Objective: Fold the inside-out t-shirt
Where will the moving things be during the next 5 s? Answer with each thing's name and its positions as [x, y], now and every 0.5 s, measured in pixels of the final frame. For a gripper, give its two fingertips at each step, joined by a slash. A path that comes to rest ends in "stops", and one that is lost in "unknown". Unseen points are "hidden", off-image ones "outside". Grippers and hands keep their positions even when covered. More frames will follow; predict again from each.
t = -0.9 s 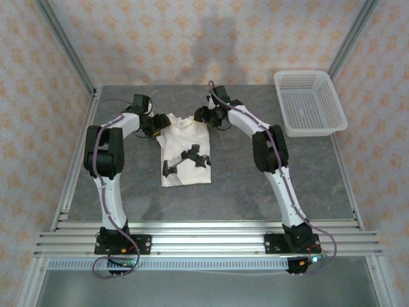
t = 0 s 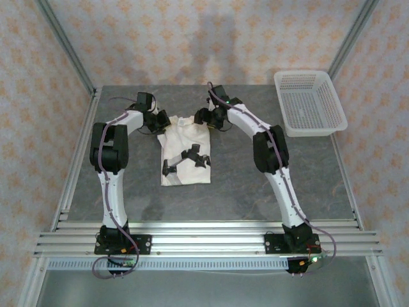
white t-shirt with black print: [185, 152] [185, 152] [185, 152] [183, 151] [182, 149] [182, 157] [176, 146] [175, 151] [171, 149] [171, 150] [166, 148]
robot's left gripper: [169, 124]/[169, 124] [169, 124]/[169, 124] [170, 124]/[170, 124] [173, 112]/[173, 112] [171, 80]/[171, 80] [170, 162]/[170, 162] [150, 147]/[150, 147] [148, 148]/[148, 148] [132, 137]/[142, 128] [152, 161]/[162, 153] [138, 146]/[150, 139]
robot's right gripper: [197, 122]/[208, 125] [199, 119]/[210, 122] [189, 124]/[198, 126] [192, 107]/[192, 107] [192, 89]/[192, 90] [202, 159]/[203, 160] [185, 126]/[185, 126] [182, 133]/[184, 134] [189, 128]/[203, 131] [188, 142]/[195, 145] [185, 149]/[193, 152]

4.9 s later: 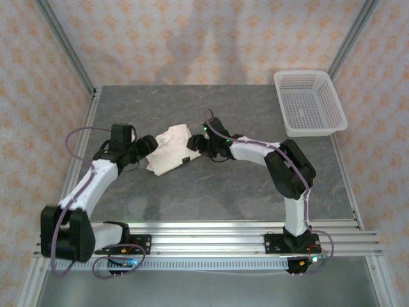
white t-shirt with black print: [171, 150] [143, 143] [125, 134] [121, 125] [118, 116] [114, 108] [109, 102] stops
robot's left gripper: [143, 151]/[154, 144] [124, 157]/[136, 148] [124, 164]/[133, 154] [125, 157]/[130, 145] [124, 138]/[128, 128] [105, 126]/[109, 116] [105, 115]/[109, 106] [106, 117]/[113, 105] [114, 128]/[131, 117] [110, 153]/[130, 144] [127, 147]/[148, 146]
robot's right gripper: [189, 145]/[199, 149] [155, 150]/[160, 152] [162, 127]/[174, 130] [200, 145]/[213, 149] [200, 143]/[214, 147] [203, 143]/[216, 147] [203, 143]/[216, 147] [221, 131]/[236, 137] [292, 148]/[315, 159] [285, 146]/[306, 154] [285, 141]/[305, 150]

